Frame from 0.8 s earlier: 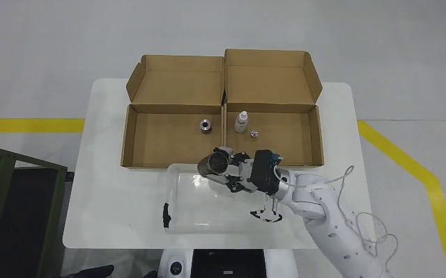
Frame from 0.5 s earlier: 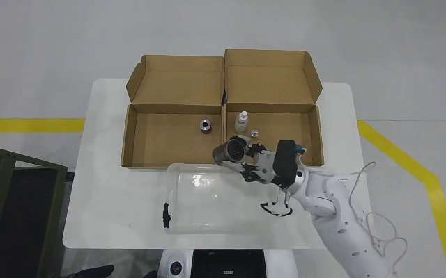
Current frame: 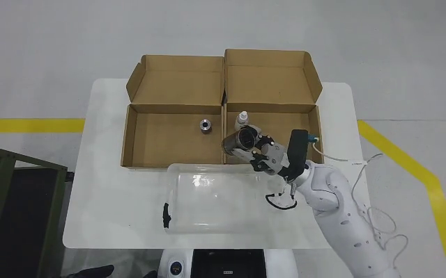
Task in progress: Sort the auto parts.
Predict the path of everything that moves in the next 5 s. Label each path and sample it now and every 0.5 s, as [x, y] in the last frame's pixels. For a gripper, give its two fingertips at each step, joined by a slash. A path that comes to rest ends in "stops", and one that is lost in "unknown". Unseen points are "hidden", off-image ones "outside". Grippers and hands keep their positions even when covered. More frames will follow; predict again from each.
dark metal cylindrical sleeve: [239, 141] [240, 139] [226, 139] [213, 139] [204, 140] [202, 142] [201, 144] [204, 147] stops
robot's right gripper: [233, 149]/[241, 130] [234, 146]/[242, 127] [222, 144]/[232, 125] [203, 145]/[211, 126] [194, 150]/[201, 131] [194, 152]/[200, 134] [195, 153]/[201, 136] [195, 156]/[203, 133] [190, 154]/[202, 118] [207, 159]/[229, 110] [242, 167]/[273, 120]

